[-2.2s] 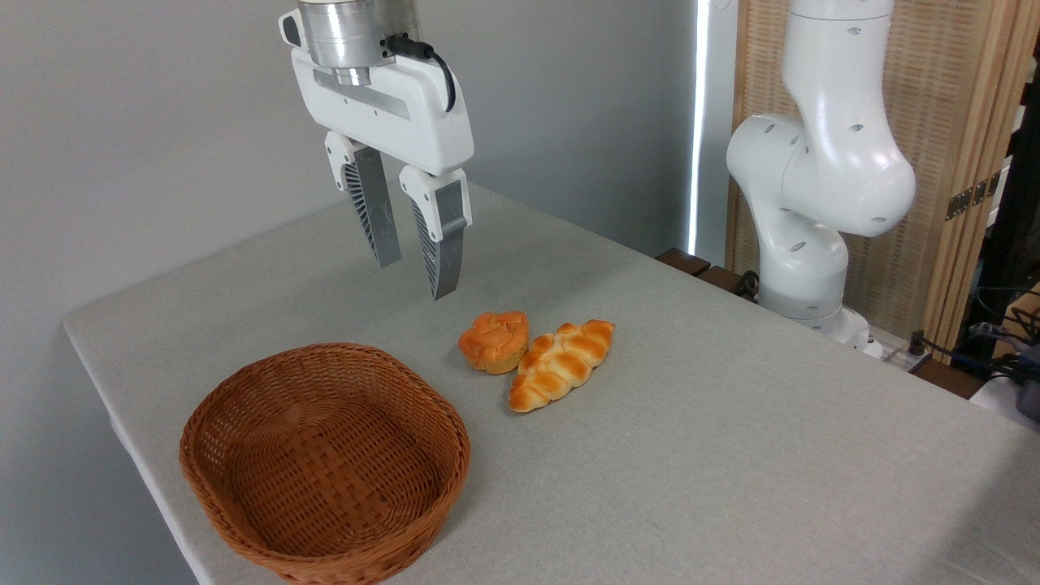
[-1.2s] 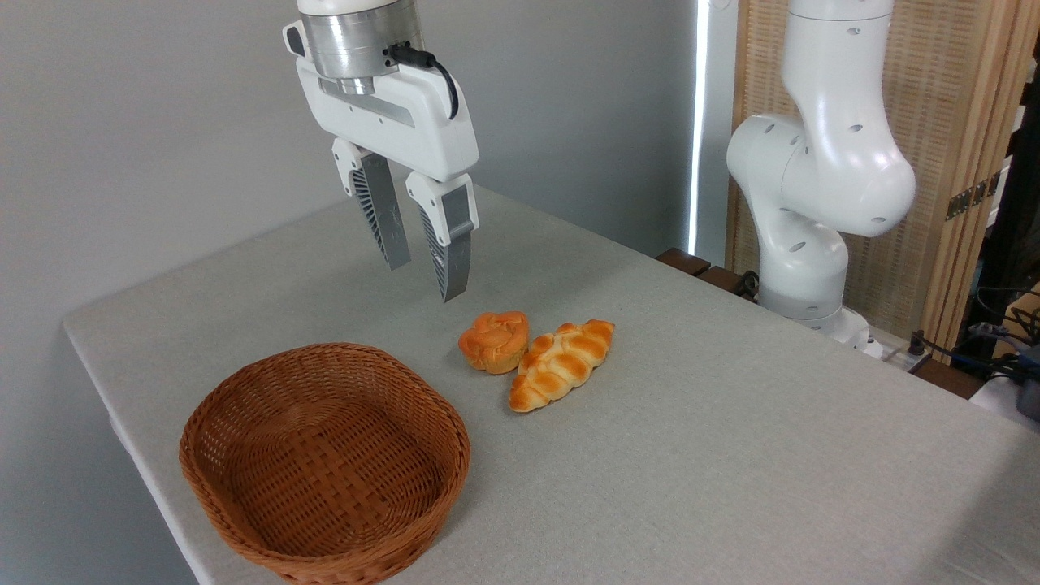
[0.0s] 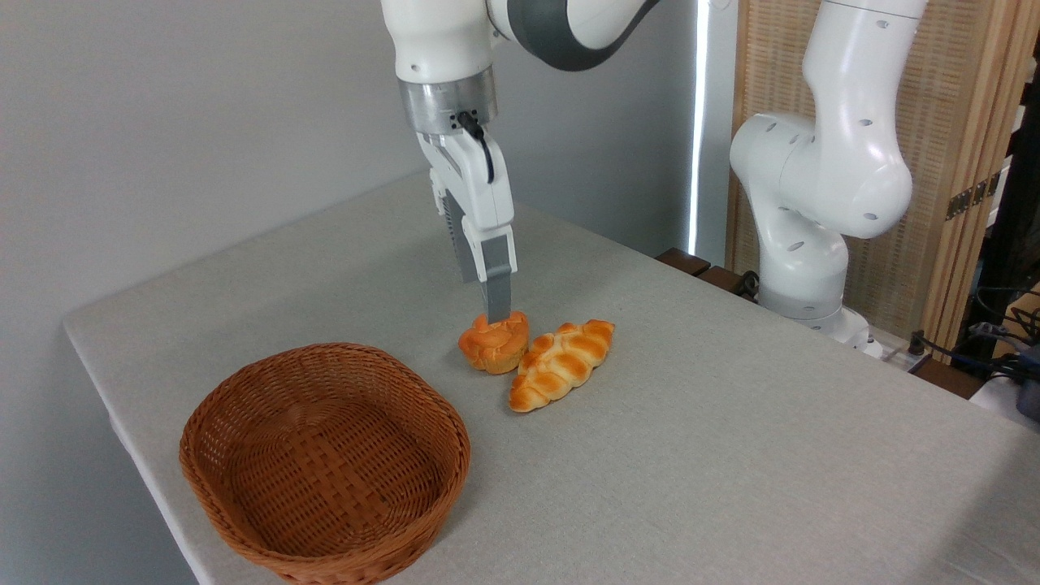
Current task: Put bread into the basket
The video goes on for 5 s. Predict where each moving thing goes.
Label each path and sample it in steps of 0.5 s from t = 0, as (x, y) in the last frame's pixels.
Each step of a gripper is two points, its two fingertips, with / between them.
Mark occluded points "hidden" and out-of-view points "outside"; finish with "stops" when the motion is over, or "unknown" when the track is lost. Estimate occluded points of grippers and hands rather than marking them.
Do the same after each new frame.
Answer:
white gripper with grey fingers: (499, 320)/(473, 280) (496, 331)/(503, 286) (493, 339)/(521, 293) (490, 347)/(523, 303) (491, 353)/(525, 310) (491, 357)/(526, 315) (492, 359)/(526, 315) (497, 354)/(523, 320) (498, 352)/(523, 321) (500, 348)/(519, 322) (496, 340)/(513, 314)

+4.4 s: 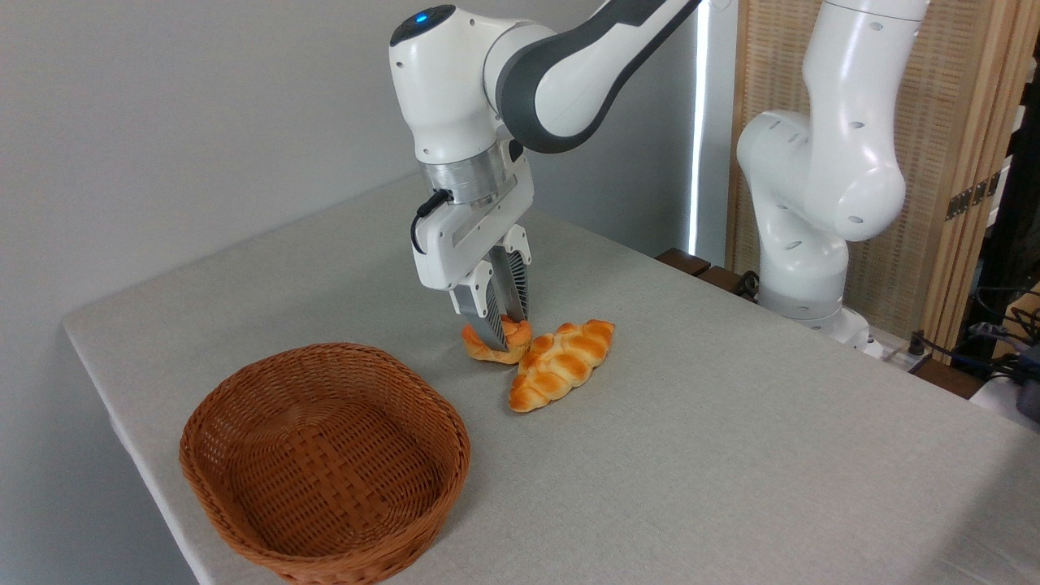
round knotted bread roll: (496, 336) (492, 329) (488, 322) (451, 293) (373, 289) (301, 361) (292, 398) (291, 398) (306, 435) stops
white gripper with grey fingers: (501, 349)/(520, 323) (497, 341)/(514, 315) (493, 333)/(508, 307) (460, 304)/(465, 281) (392, 301)/(389, 277) (327, 367)/(314, 340) (317, 405)/(307, 377) (317, 406)/(306, 377) (319, 413)/(302, 369) (314, 405)/(294, 357) (382, 357)/(342, 305)

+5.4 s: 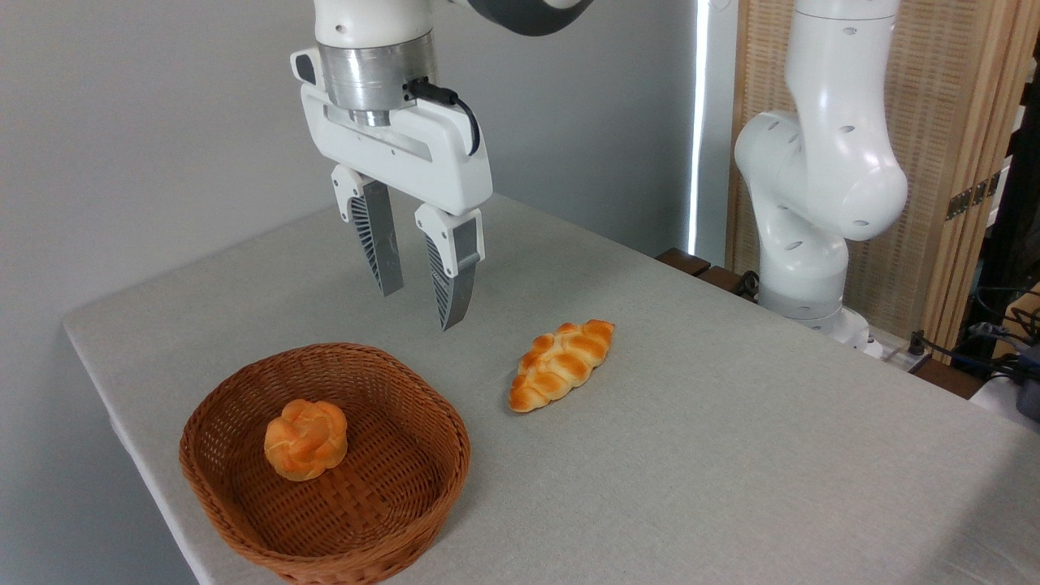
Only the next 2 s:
white gripper with grey fingers: (452, 327)/(392, 291) (455, 330)/(395, 297) (447, 331)/(386, 298) (433, 333)/(371, 301) (432, 336)/(371, 304)

